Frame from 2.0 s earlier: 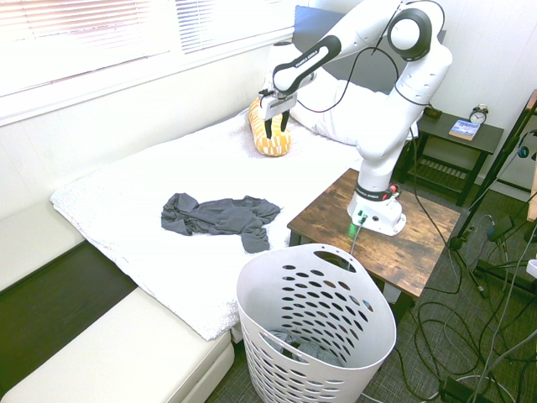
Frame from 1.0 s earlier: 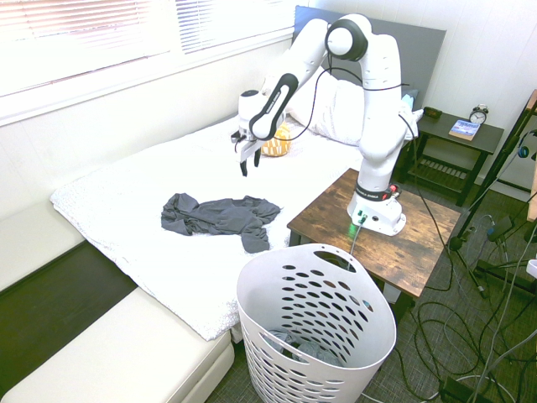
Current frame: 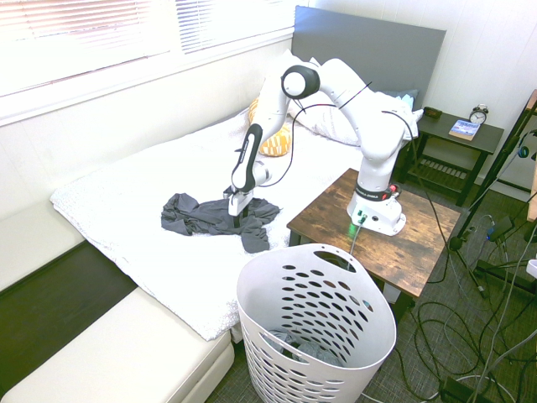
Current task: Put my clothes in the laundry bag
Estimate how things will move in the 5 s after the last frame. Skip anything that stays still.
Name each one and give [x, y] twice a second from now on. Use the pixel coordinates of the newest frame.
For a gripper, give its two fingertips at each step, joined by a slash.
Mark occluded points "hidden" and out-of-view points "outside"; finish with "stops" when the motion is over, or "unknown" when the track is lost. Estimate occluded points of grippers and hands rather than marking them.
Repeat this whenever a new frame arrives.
dark gray shirt: [222, 218] [222, 220] [222, 221] [221, 221] [219, 222] [218, 223] [231, 224] [248, 225] [284, 235] [329, 284] [324, 301]
robot gripper: [237, 228]/[246, 217] [240, 235]/[246, 225] [241, 236]/[245, 230] [237, 231]/[240, 227] [229, 223]/[232, 219] [221, 215]/[224, 211] [237, 199]/[240, 196] [258, 182]/[261, 178] [297, 185]/[300, 181] [349, 245]/[352, 242] [358, 279]/[359, 275]

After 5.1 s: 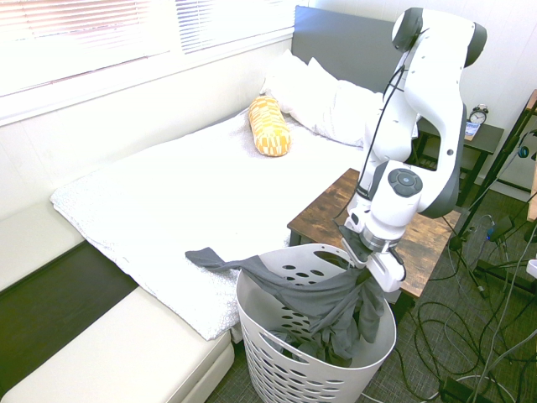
dark gray shirt: [323, 303] [301, 319] [284, 319] [279, 319] [279, 319] [279, 319] [279, 319] [279, 319] [279, 318] [283, 316] [306, 322]
robot gripper: [358, 283]/[360, 280] [355, 288]/[351, 278] [303, 274]/[302, 262] [255, 270]/[257, 255] [227, 279]/[231, 261] [231, 276]/[239, 256] [235, 272]/[245, 255] [236, 269]/[244, 257] [237, 266]/[243, 259] [251, 259]/[254, 254] [309, 275]/[310, 269]

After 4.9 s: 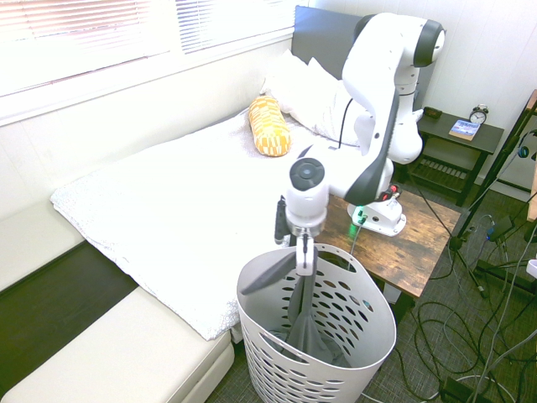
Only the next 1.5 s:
dark gray shirt: [304, 321] [313, 325] [311, 336] [309, 347]
robot gripper: [304, 272]/[305, 267] [323, 284]/[323, 273] [290, 257]/[291, 245] [256, 229]/[258, 217]

